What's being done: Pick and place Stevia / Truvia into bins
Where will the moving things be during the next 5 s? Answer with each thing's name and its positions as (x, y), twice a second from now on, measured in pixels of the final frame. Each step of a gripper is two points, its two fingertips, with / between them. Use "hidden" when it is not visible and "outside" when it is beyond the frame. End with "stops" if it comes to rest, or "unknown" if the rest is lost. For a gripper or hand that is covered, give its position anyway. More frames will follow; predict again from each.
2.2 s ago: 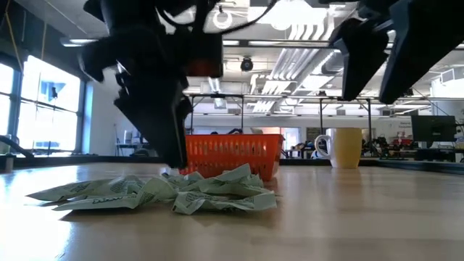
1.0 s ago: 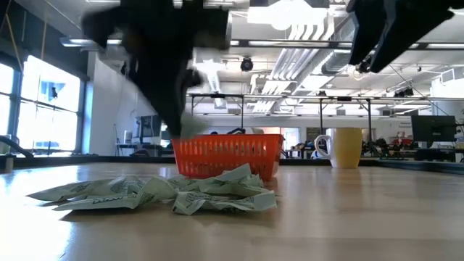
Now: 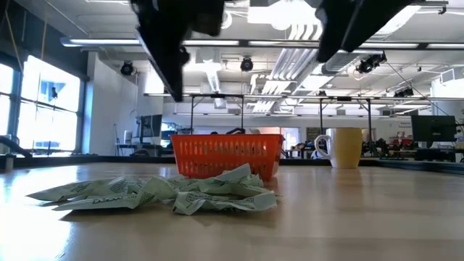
green sweetener packet: (248, 181) (248, 181) (251, 181) (253, 159) (254, 105) (247, 125) hidden hidden hidden hidden hidden
robot's left gripper: (182, 102)/(180, 93) (107, 94)/(104, 91) (74, 127)/(72, 129) (74, 126)/(72, 129) (112, 126)/(113, 124) (148, 89)/(152, 78) (151, 88)/(157, 77) (148, 89)/(152, 76) (67, 109)/(67, 87) (59, 156)/(77, 145) (58, 198)/(80, 190)
robot's right gripper: (345, 51)/(320, 63) (267, 107)/(250, 124) (240, 169)/(239, 172) (259, 185)/(259, 185) (258, 90)/(258, 91) (244, 124)/(249, 128) (255, 150)/(257, 149) (267, 111)/(267, 113) (323, 110)/(307, 106) (356, 148)/(349, 139) (345, 145)/(340, 135)

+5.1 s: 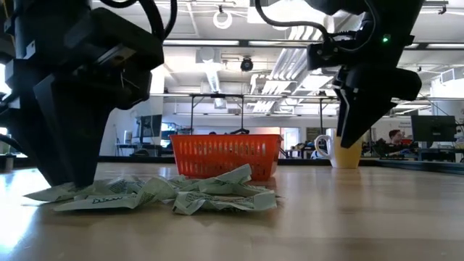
green sweetener packet: (67, 191) (113, 150) (173, 99) hidden hidden hidden hidden hidden hidden hidden hidden
green sweetener packet: (127, 186) (127, 186) (127, 186) (127, 186) (127, 186) (124, 186) (119, 184) (114, 183) hidden hidden hidden
robot's left gripper: (62, 208)/(83, 202) (119, 179)/(120, 179) (205, 104)/(206, 103) (186, 116)/(202, 102) (146, 90)/(133, 67) (142, 154)/(114, 149) (136, 190)/(110, 195) (113, 152)/(110, 152) (205, 123)/(206, 123) (144, 85)/(144, 77) (71, 55)/(75, 42)
robot's right gripper: (344, 145)/(339, 136) (330, 109)/(331, 105) (334, 83)/(337, 84) (339, 89)/(339, 90) (322, 90)/(316, 94) (333, 99)/(323, 101) (328, 98)/(322, 100) (344, 89)/(337, 89) (348, 78)/(345, 80) (299, 78)/(281, 84) (222, 136)/(201, 135)

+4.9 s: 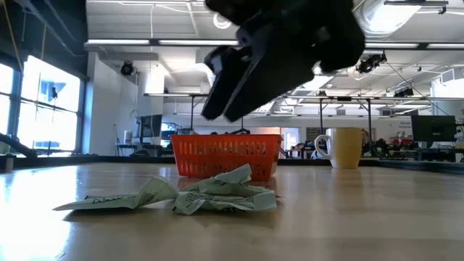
green sweetener packet: (221, 182) (222, 182) (208, 128) (185, 46) hidden hidden hidden hidden hidden hidden hidden
robot's left gripper: (82, 54)/(86, 40) (42, 64)/(48, 55) (40, 62)/(45, 53) (54, 61)/(57, 52) (54, 62)/(51, 51) (91, 84)/(64, 45) (138, 169)/(121, 162) (112, 204)/(95, 211) (147, 126)/(146, 127) (205, 123)/(207, 121) (137, 70)/(139, 53)
robot's right gripper: (227, 115)/(205, 116) (227, 189)/(208, 178) (238, 183)/(237, 183) (211, 92)/(210, 92) (244, 103)/(238, 106) (328, 89)/(304, 90) (363, 93)/(336, 89) (362, 101)/(344, 90) (356, 92)/(347, 84) (341, 90)/(333, 86) (271, 118)/(256, 122)

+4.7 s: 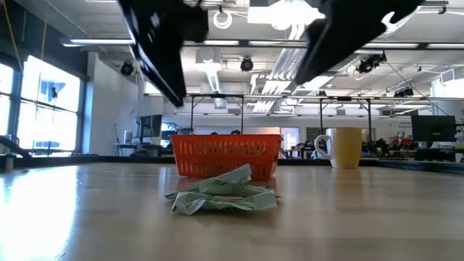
green sweetener packet: (216, 181) (216, 181) (215, 181) (207, 174) (220, 147) hidden hidden hidden hidden hidden hidden
green sweetener packet: (232, 189) (232, 189) (232, 189) (229, 188) (225, 186) (225, 186) (225, 186) (223, 186) (151, 162) (199, 111) hidden
robot's left gripper: (182, 111)/(185, 103) (108, 65)/(107, 50) (102, 69)/(101, 60) (98, 69)/(95, 61) (96, 70)/(93, 62) (112, 86)/(112, 78) (196, 118)/(215, 86) (221, 174)/(254, 167) (160, 190)/(161, 190) (211, 94)/(212, 94) (187, 87)/(204, 75)
robot's right gripper: (308, 81)/(299, 85) (266, 146)/(244, 148) (240, 181)/(231, 173) (241, 181)/(239, 179) (217, 106)/(217, 106) (253, 129)/(253, 130) (314, 78)/(302, 76) (358, 91)/(347, 86) (361, 89)/(350, 81) (354, 83)/(346, 76) (358, 80)/(339, 85)

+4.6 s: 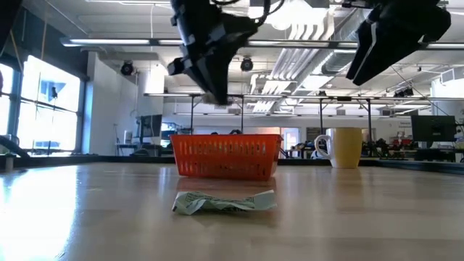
green sweetener packet: (224, 202) (224, 202) (224, 202) (225, 178) (226, 149) (227, 119) hidden hidden hidden hidden hidden
robot's left gripper: (220, 103)/(223, 102) (166, 79)/(182, 67) (85, 66)/(96, 59) (53, 81)/(54, 79) (6, 86)/(3, 82) (35, 116)/(41, 99) (108, 118)/(112, 103) (145, 35)/(144, 17) (141, 28)/(139, 11) (126, 22)/(118, 5) (109, 45)/(99, 28)
robot's right gripper: (355, 83)/(347, 78) (354, 79)/(328, 89) (299, 133)/(269, 137) (228, 233)/(225, 199) (250, 211)/(250, 209) (229, 99)/(230, 100) (235, 102)/(242, 106) (288, 57)/(291, 65) (355, 85)/(354, 91) (335, 30)/(332, 53) (359, 31)/(347, 57)

